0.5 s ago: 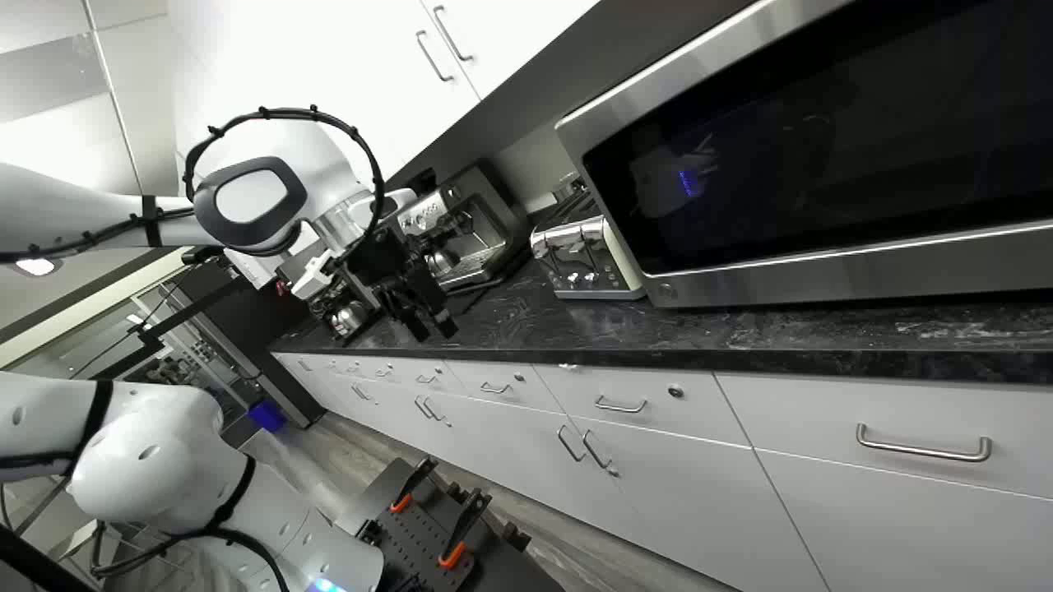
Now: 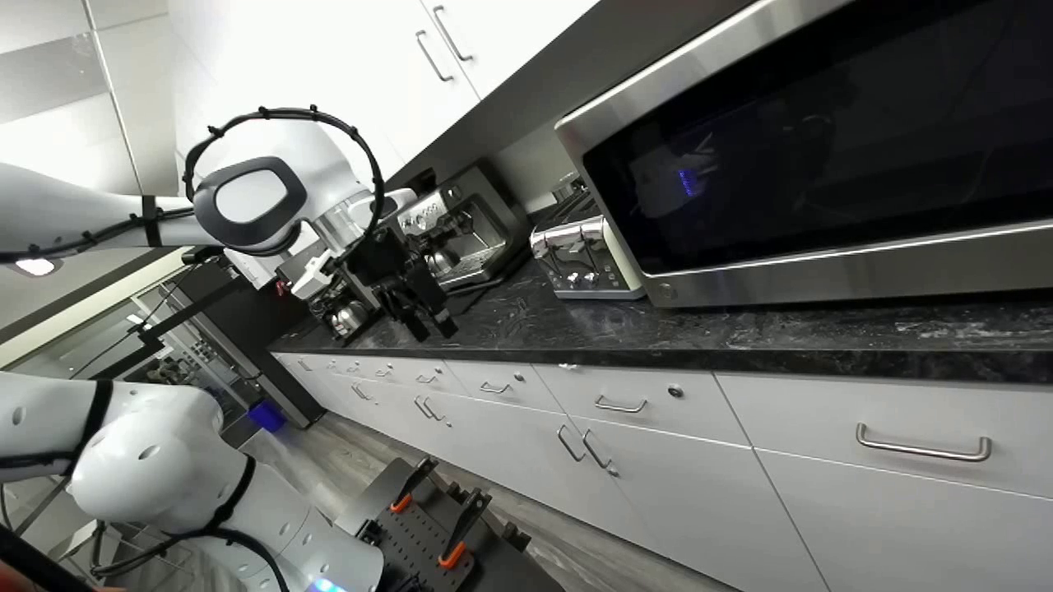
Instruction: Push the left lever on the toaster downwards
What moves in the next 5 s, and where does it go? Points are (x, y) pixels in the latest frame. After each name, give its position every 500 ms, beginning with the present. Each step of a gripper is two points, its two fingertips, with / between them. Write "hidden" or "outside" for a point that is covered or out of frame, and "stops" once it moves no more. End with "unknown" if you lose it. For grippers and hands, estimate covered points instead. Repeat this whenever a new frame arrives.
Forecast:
black toaster lever: (548, 253) (548, 253) (548, 253) (548, 253) (548, 253) (548, 253) (548, 253) (548, 253) (551, 260) (556, 272) (557, 274)
gripper: (453, 333)/(427, 337) (447, 310)/(427, 313) (443, 244)/(431, 253) (467, 228)/(453, 241) (478, 227)/(468, 235) (500, 229)/(499, 230) (525, 246)/(525, 246) (538, 251)/(538, 251) (544, 259)/(544, 259) (553, 272)/(553, 272) (554, 273)/(554, 273)

